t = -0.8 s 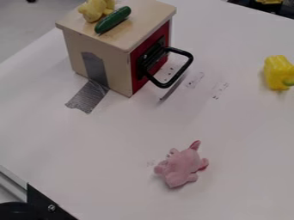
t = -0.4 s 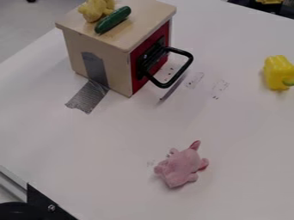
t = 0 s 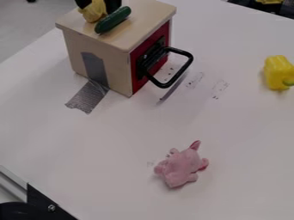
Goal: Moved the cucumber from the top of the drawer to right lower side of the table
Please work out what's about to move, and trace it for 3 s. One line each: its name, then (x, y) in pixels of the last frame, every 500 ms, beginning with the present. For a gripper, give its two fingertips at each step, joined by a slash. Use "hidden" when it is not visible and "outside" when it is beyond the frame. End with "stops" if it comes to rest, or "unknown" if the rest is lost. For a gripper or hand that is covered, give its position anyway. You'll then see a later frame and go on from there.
green toy cucumber: (113, 20) (113, 20) (107, 17) (74, 42) (49, 86) (56, 107) (61, 123)
black robot gripper: (83, 8)/(113, 13) (86, 21)/(112, 26) (92, 31)/(104, 35) (54, 58)/(65, 62) (26, 102)/(38, 107) (39, 123)/(53, 126) (31, 125)/(62, 128)

